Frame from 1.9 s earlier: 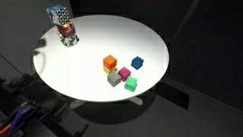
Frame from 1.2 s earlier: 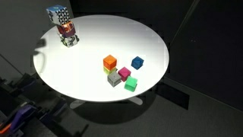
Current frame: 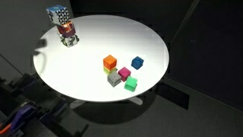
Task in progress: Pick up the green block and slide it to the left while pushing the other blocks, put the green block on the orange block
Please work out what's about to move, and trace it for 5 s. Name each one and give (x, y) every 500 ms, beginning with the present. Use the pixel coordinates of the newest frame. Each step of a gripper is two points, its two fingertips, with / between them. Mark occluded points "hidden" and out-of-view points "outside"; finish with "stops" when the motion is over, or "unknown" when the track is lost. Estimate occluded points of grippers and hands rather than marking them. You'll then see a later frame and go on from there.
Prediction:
gripper: outside outside outside outside outside outside outside outside (58, 0)/outside (80, 18)/(66, 10) (90, 34)/(77, 25)

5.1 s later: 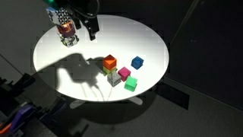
gripper: (92, 39)/(79, 29) (97, 55)/(86, 44) (108, 68)/(97, 55) (112, 71)/(100, 59) (111, 72)/(100, 59) (116, 76)/(104, 64) (127, 78)/(114, 66) (134, 82)/(120, 71) (137, 90)/(123, 78) (139, 91)/(124, 81) (138, 89)/(123, 81)

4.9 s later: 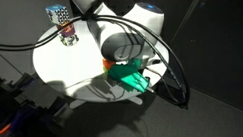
gripper: (138, 90)/(123, 81) (138, 89)/(124, 81) (138, 89)/(123, 81) (137, 89)/(122, 81) (138, 89)/(124, 81) (139, 89)/(125, 82) (136, 89)/(128, 84) (137, 90)/(128, 85) (137, 89)/(128, 84) (134, 89)/(126, 83) (133, 86)/(125, 81)

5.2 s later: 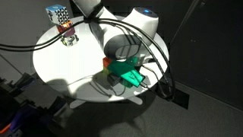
green block: (128, 80) (127, 79) (126, 77) (125, 76) (123, 75) (121, 73) (118, 72) (115, 72) (112, 71) (110, 70) (108, 70)
orange block: (109, 64) (109, 64) (109, 63) (108, 63) (107, 62) (104, 62) (101, 61) (99, 61) (98, 60) stops
yellow block: (109, 70) (109, 70) (109, 70) (108, 69) (106, 69) (104, 68) (102, 68) (100, 67) (98, 67) stops
gray block: (114, 79) (114, 79) (114, 79) (113, 78) (112, 78) (110, 77) (109, 77) (108, 78) (106, 79) stops
gripper: (132, 85)/(125, 80) (131, 83)/(123, 78) (130, 82)/(122, 77) (129, 81)/(122, 76) (128, 79)/(120, 75) (125, 78)/(118, 73) (122, 76)/(115, 72) (120, 76)/(112, 71) (116, 75)/(109, 71) (114, 74)/(107, 71) (113, 73)/(105, 70)

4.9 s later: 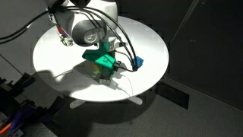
green block: (108, 70) (108, 70) (110, 68) (109, 64) (105, 59) (99, 56) (97, 52) stops
gripper: (113, 73)/(105, 70) (114, 73)/(106, 70) (116, 72)/(108, 69) (115, 69)/(106, 65) (109, 63)/(100, 59) (102, 59)/(94, 55) (100, 55)/(92, 52) (100, 52)/(91, 49) (100, 54)/(92, 50) (101, 54)/(93, 51) (103, 54)/(93, 50)

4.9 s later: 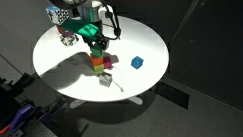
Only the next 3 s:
gripper: (102, 54)/(93, 51) (105, 55)/(91, 49) (106, 54)/(92, 48) (104, 50)/(89, 44) (98, 53)/(82, 46) (89, 58)/(73, 50) (78, 55)/(63, 47)

